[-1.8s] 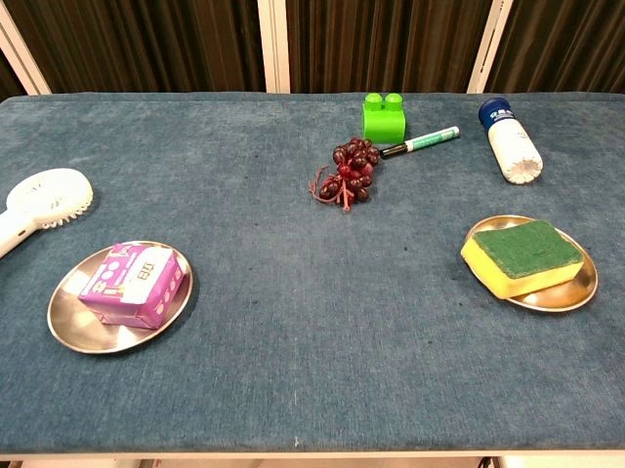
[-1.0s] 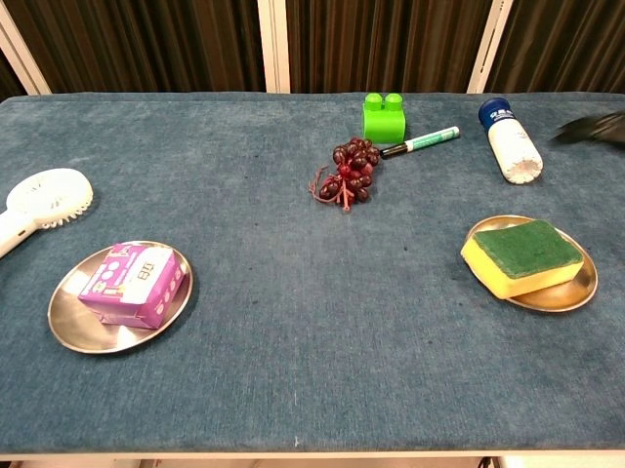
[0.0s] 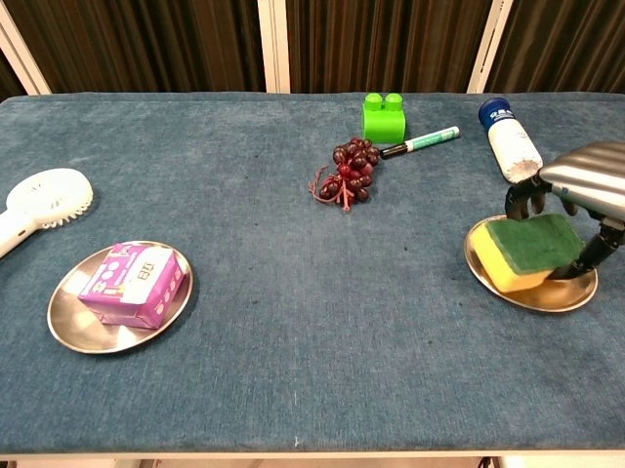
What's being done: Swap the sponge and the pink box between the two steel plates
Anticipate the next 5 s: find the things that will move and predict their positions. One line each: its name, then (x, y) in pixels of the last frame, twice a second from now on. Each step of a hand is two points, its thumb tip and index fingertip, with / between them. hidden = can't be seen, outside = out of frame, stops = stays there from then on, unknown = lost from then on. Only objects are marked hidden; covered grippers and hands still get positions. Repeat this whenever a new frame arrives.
green and yellow sponge: (527, 252) (417, 223) (323, 203) (301, 214) stops
pink box: (133, 286) (133, 286) (133, 286) (133, 286) (133, 286) (133, 286) (133, 288) (155, 266) (305, 288) (331, 300) (336, 302)
left hand: outside outside outside outside outside (63, 323)/(125, 218) (108, 326)/(154, 251) (141, 296)/(174, 224) (291, 319)/(321, 243) (323, 338)/(363, 244) (317, 236)/(341, 138)
right hand: (549, 277)/(512, 218) (435, 247)/(402, 191) (341, 225)/(304, 162) (373, 224)/(307, 121) (515, 204)/(449, 71) outside outside outside outside outside outside

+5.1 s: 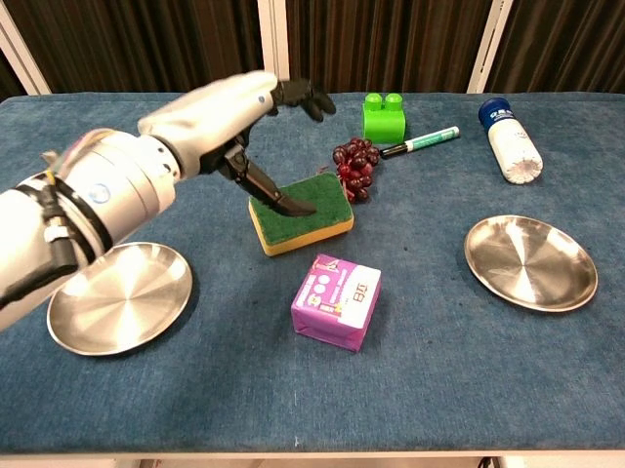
green and yellow sponge: (301, 214) (301, 214) (299, 214) (278, 206) (149, 261) (144, 276) stops
pink box: (336, 302) (336, 302) (336, 302) (336, 302) (336, 302) (336, 302) (336, 302) (336, 302) (337, 294) (462, 188) (547, 242)
left hand: (314, 210)/(333, 111) (319, 247)/(337, 163) (311, 248)/(325, 173) (300, 220)/(307, 162) (169, 279)/(188, 215) (143, 311)/(188, 212) (28, 265)/(78, 131) outside outside outside outside
right hand: outside outside outside outside outside outside (552, 303)/(444, 177) (359, 346)/(258, 241) (353, 334)/(302, 277) (465, 230)/(425, 166) (552, 279)/(508, 225)

